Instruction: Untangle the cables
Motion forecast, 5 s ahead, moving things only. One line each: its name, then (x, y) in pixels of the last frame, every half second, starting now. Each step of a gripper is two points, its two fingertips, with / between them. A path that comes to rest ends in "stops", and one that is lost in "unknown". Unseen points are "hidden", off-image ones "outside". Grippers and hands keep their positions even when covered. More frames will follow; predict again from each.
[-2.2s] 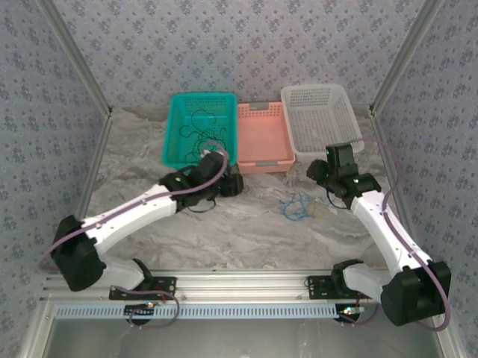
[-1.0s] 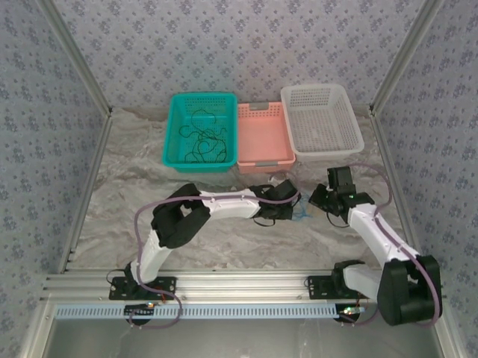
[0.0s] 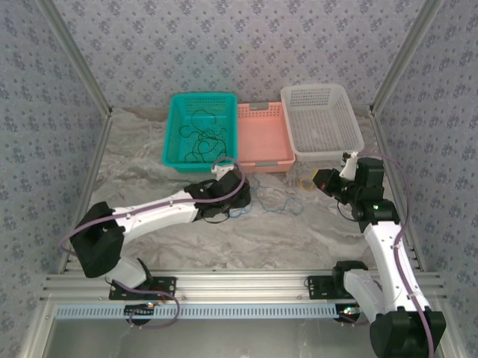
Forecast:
yellow cable: (308, 183) (294, 188) (288, 194) (281, 192) (271, 186) (268, 178) (269, 175) (267, 173) (266, 200) (281, 156) (309, 132)
robot's left gripper: (231, 196)/(244, 194) (270, 199)/(280, 195) (273, 199)/(281, 195) (266, 194)/(266, 194) (241, 158)/(241, 158) (260, 135)/(260, 135) (268, 130)/(268, 130) (270, 128)/(271, 127) (239, 124)/(254, 115) (213, 165)/(229, 159) (222, 204)/(240, 202)
robot's right gripper: (313, 175)/(314, 175) (299, 181)/(299, 181) (291, 188)/(292, 188) (293, 190)/(293, 190) (287, 202)/(287, 202) (272, 206)/(273, 206) (268, 204)/(268, 204) (265, 199)/(265, 200) (269, 183)/(270, 183) (278, 139)/(279, 140) (314, 113)/(315, 113)

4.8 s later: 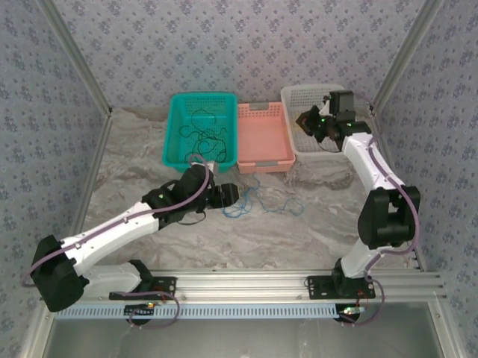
yellow cable: (300, 132) (321, 133) (326, 134) stops
blue cable: (275, 202) (275, 202) (275, 202) (275, 202) (275, 202) (274, 203) (257, 203) (246, 201) (248, 198) (262, 193) (283, 186)
blue cable: (236, 201) (236, 201) (236, 201) (236, 201) (236, 201) (234, 201) (215, 202) (204, 204) (205, 204) (202, 205) (194, 209)
blue cable: (237, 207) (237, 207) (237, 207) (237, 207) (237, 207) (235, 206) (213, 207) (201, 209) (199, 210) (191, 213) (179, 216)
robot's left gripper: (218, 194)/(236, 192) (222, 213)/(240, 212) (213, 215)/(232, 212) (208, 214)/(223, 210) (215, 212)/(231, 209) (220, 207)/(228, 206) (182, 208)/(182, 208) (182, 206)/(182, 206) (181, 207)/(181, 207) (162, 211)/(162, 211) (151, 212)/(151, 212)
robot's right gripper: (297, 122)/(297, 122) (323, 118)/(328, 127) (326, 128)/(335, 138) (298, 210)/(311, 215) (296, 212)/(308, 217) (304, 209)/(305, 210) (331, 187)/(331, 187) (263, 205)/(279, 201) (266, 200)/(266, 200) (326, 179)/(326, 180) (347, 174)/(347, 174)

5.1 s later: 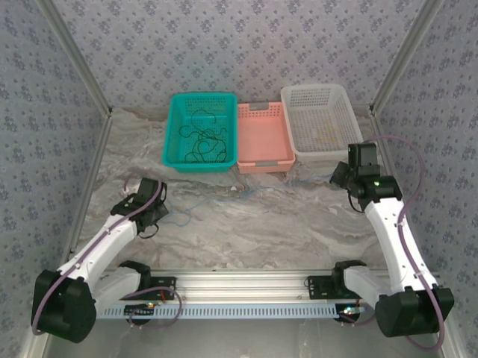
blue cable: (288, 185) (326, 186) (301, 168) (274, 199) stops
blue cable: (192, 210) (175, 207) (206, 195) (214, 202) stops
blue cable: (177, 217) (176, 215) (206, 205) (216, 210) stops
robot's left gripper: (152, 211)/(152, 211) (143, 208)/(143, 208) (193, 190)/(195, 189) (186, 198)/(200, 191) (232, 210)/(242, 211) (240, 209)/(252, 218) (241, 217)/(251, 224) (253, 214)/(261, 225) (254, 211)/(260, 222) (255, 214)/(259, 220) (255, 212)/(255, 212)
robot's right gripper: (345, 175)/(345, 175) (367, 169)/(368, 170) (329, 143)/(329, 143) (306, 196)/(306, 196) (311, 198)/(312, 198) (312, 195)/(312, 195) stops

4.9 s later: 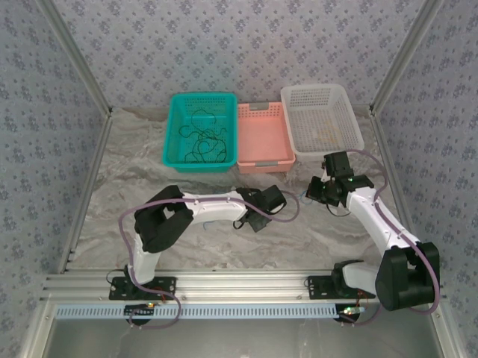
blue cable: (272, 203) (276, 198) (273, 191) (243, 176) (231, 166) (226, 173) (246, 160) (253, 142) (259, 136) (267, 130) (265, 133)
robot's left gripper: (256, 214)/(258, 216) (246, 204)/(246, 204) (225, 190)/(225, 190) (171, 154)/(171, 154) (159, 119)/(159, 119) (185, 80)/(185, 80) (236, 67)/(236, 67) (247, 78)/(247, 78) (262, 89)/(262, 89) (268, 71)/(268, 71) (256, 88)/(266, 85)
robot's right gripper: (311, 193)/(312, 193) (311, 190)/(312, 190) (314, 189)/(314, 189) (310, 193)/(310, 193) (290, 202)/(290, 202) (252, 235)/(252, 235) (254, 213)/(254, 213) (265, 154)/(266, 154) (276, 152)/(276, 152) (282, 143)/(283, 143) (278, 147)/(281, 148)

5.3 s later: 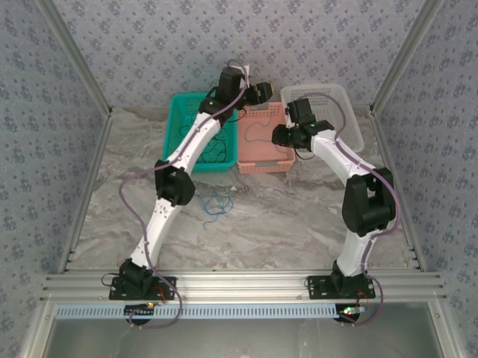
blue cable: (214, 202) (214, 202) (214, 202) (214, 202) (216, 207) (229, 213) (259, 213) (275, 215) (281, 213) (300, 203) (287, 210)
blue cable: (216, 210) (216, 210) (216, 210) (216, 210) (216, 214) (221, 217) (239, 221) (248, 223) (251, 222) (252, 211) (252, 207)
robot's left gripper: (257, 92)/(270, 89) (235, 103)/(250, 101) (188, 192)/(201, 187) (177, 214)/(189, 208) (177, 218)/(189, 211) (197, 224)/(214, 218) (217, 212)/(234, 207) (227, 209)/(232, 208) (239, 235)/(256, 238) (210, 220)/(210, 220) (189, 207)/(199, 204)
robot's right gripper: (276, 138)/(285, 139) (274, 149)/(285, 150) (243, 203)/(253, 203) (228, 205)/(236, 209) (231, 209)/(232, 209) (259, 213)/(260, 213) (281, 208)/(281, 208) (295, 206)/(296, 206) (300, 203)/(301, 203) (316, 192)/(317, 193) (308, 181)/(308, 181)

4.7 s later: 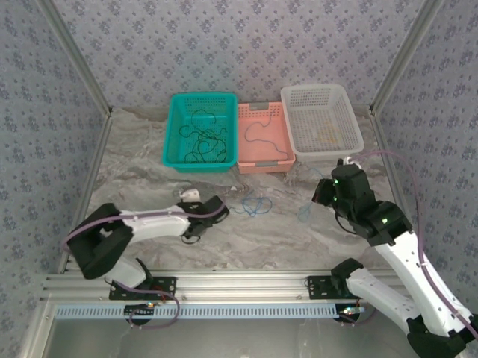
blue cable: (308, 199) (276, 215) (247, 229) (263, 229) (265, 229) (251, 225) (235, 221) (240, 196) (259, 153) (260, 135) (260, 139)
robot's left gripper: (194, 216)/(194, 216) (192, 207)/(204, 203) (184, 217)/(198, 213) (201, 231)/(214, 230) (231, 224)/(247, 220) (243, 232)/(251, 232) (220, 218)/(220, 218) (211, 181)/(211, 181) (255, 114)/(255, 114) (258, 89)/(258, 89) (255, 109)/(262, 108)
robot's right gripper: (321, 185)/(321, 185) (296, 183)/(296, 183) (253, 214)/(253, 214) (276, 219)/(276, 219) (278, 221)/(279, 221) (278, 222)/(279, 222) (284, 220)/(285, 220) (276, 219)/(277, 219) (295, 192)/(295, 192) (317, 193)/(317, 193) (315, 197)/(315, 198)

